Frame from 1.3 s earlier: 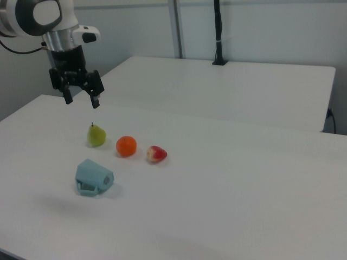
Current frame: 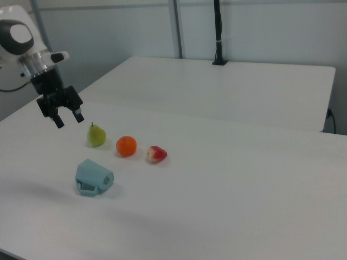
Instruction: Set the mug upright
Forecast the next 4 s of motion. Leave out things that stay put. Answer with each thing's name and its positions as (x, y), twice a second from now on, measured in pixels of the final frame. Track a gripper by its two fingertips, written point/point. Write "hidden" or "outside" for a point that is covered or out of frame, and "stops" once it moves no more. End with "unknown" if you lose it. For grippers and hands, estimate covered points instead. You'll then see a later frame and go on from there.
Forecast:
light blue mug: (94, 178) (94, 178) (94, 175) (94, 171) (92, 167) (85, 162) (77, 157) (78, 159) (79, 161)
robot gripper: (61, 127)/(81, 121) (69, 155)/(82, 145) (78, 165)/(87, 156) (87, 163)/(93, 157) (93, 160)/(98, 158) (89, 157)/(93, 156) (85, 154)/(88, 154) (79, 146)/(93, 146) (73, 137)/(98, 138)

